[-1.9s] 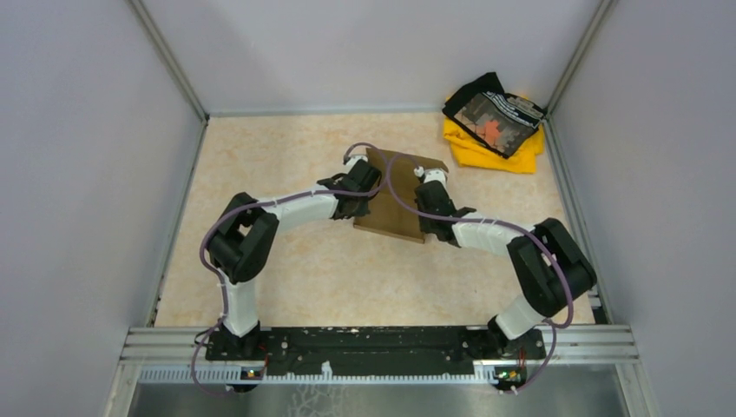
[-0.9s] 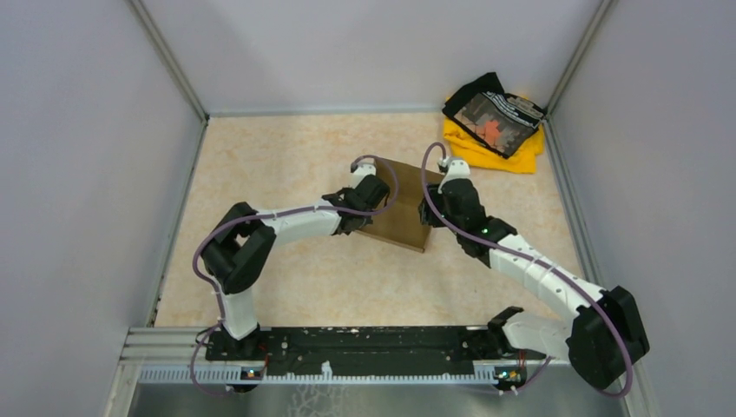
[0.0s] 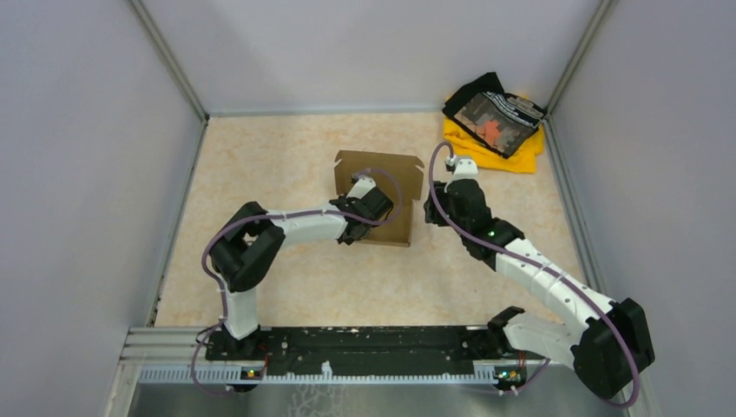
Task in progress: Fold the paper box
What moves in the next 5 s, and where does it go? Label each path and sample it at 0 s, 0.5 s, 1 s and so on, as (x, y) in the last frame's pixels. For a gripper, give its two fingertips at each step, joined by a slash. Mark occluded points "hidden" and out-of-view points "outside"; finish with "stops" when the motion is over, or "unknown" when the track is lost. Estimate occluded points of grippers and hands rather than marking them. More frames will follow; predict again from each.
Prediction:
robot's left gripper: (338, 221)/(340, 221) (340, 218)/(347, 220) (338, 205)/(350, 207) (340, 212)/(350, 214) (343, 210)/(351, 213) (343, 210)/(349, 211) (342, 211)/(345, 212) (338, 210)/(341, 211) (333, 207)/(347, 211) (309, 192)/(327, 193) (261, 217)/(290, 203)
robot's right gripper: (427, 204)/(442, 203) (426, 204)/(441, 203) (424, 205)/(439, 204) (423, 206)/(438, 205) (422, 206)/(437, 205) (422, 204)/(437, 203) (422, 204)/(436, 203) (421, 204)/(436, 203) (424, 204)/(439, 203) (422, 199)/(437, 197) (411, 203)/(428, 199)

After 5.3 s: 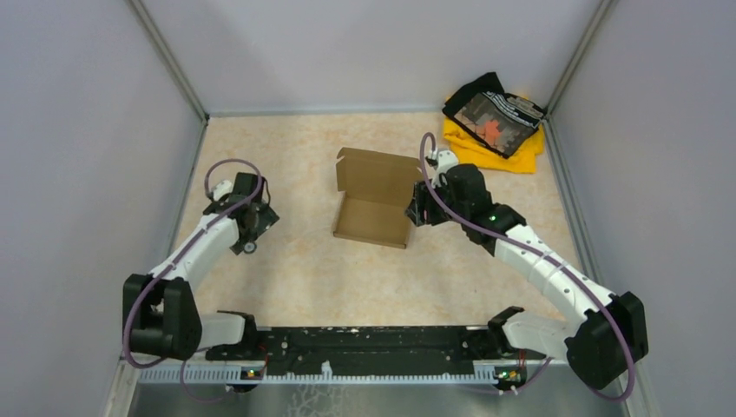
small round chip: (250, 247) (250, 247) (250, 246) (253, 243) (255, 242) (258, 242) (263, 240) stops
robot's left gripper: (243, 244)/(267, 223) (240, 258)/(259, 235) (242, 252)/(256, 235) (244, 245)/(253, 235) (246, 244)/(256, 232) (250, 242)/(263, 230) (256, 243)/(270, 230) (263, 246)/(276, 235) stops

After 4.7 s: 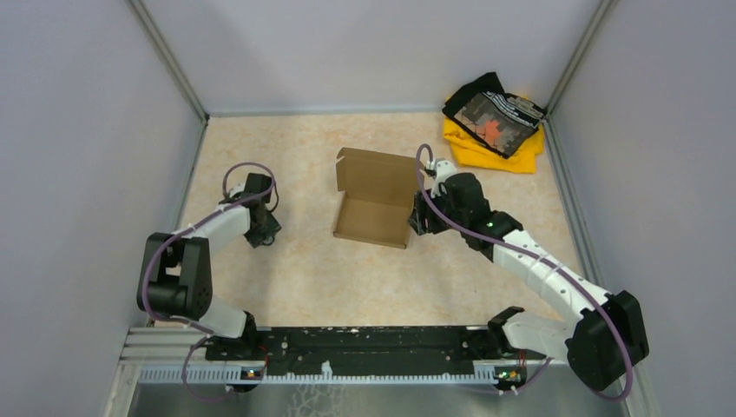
small round chip: (268, 240) (272, 239) (287, 238) (297, 239) stops
robot's left gripper: (263, 246)/(275, 238) (266, 245)/(275, 239) (283, 239)/(293, 234) (291, 243)/(299, 239) (286, 245)/(300, 238) (280, 232)/(309, 220) (284, 231)/(312, 223) (288, 245)/(307, 240) stops

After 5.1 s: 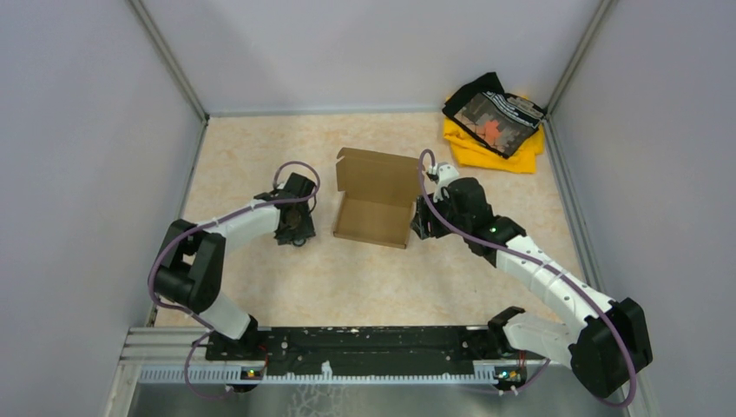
small round chip: (299, 240) (299, 240) (299, 240) (307, 239) (315, 238) stops
robot's left gripper: (291, 242)/(308, 237) (293, 241)/(307, 238) (294, 241)/(306, 238) (294, 241)/(305, 238) (294, 241)/(303, 239) (299, 241)/(316, 238) (307, 241)/(327, 239) (309, 241)/(327, 238) (310, 240)/(324, 238) stops

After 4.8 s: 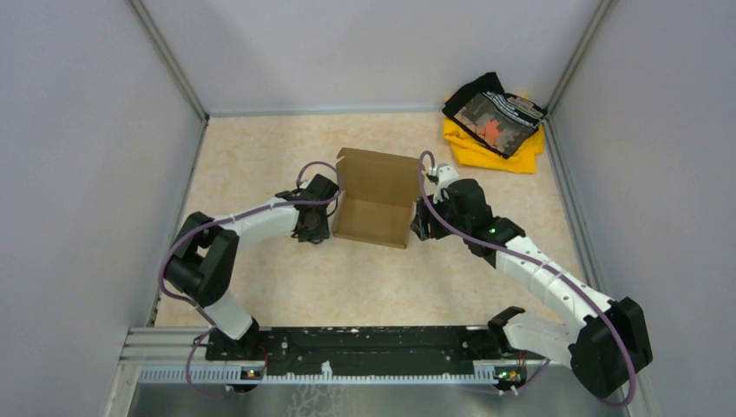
small round chip: (316, 237) (318, 236) (320, 235) (320, 235) (320, 235) (320, 235) (322, 234) (329, 230) (333, 228) stops
robot's left gripper: (311, 239)/(322, 237) (309, 235)/(320, 233) (309, 235)/(327, 233) (312, 236)/(330, 234) (313, 235)/(330, 233) (315, 234)/(327, 233) (314, 235)/(326, 234) (313, 231)/(324, 230) (314, 226)/(335, 224) (319, 228)/(341, 227) (323, 227)/(344, 225)

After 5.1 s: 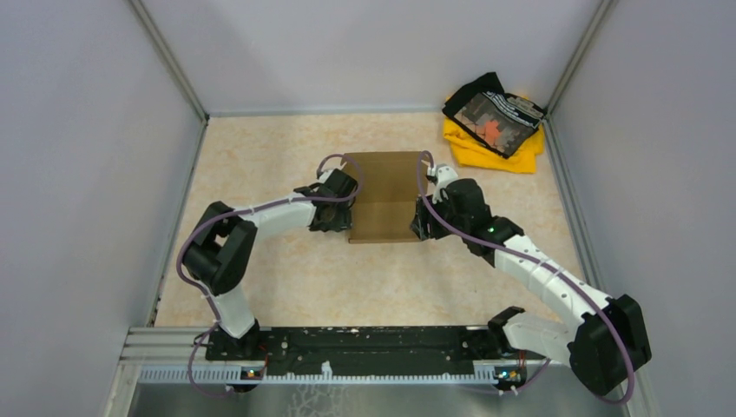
robot's left gripper: (323, 227)/(345, 226) (324, 226)/(346, 225) (327, 224)/(350, 223) (331, 225)/(352, 224) (332, 225)/(350, 225) (333, 226)/(345, 226) (333, 226)/(344, 225) (326, 226)/(342, 226) (285, 221)/(315, 213) stops
robot's right gripper: (411, 225)/(427, 220) (411, 226)/(427, 220) (411, 225)/(426, 220) (411, 225)/(426, 220) (411, 225)/(426, 220) (411, 226)/(426, 221) (410, 227)/(426, 221) (409, 227)/(424, 222) (366, 225)/(378, 217) (379, 222)/(391, 217) (388, 207)/(399, 203)

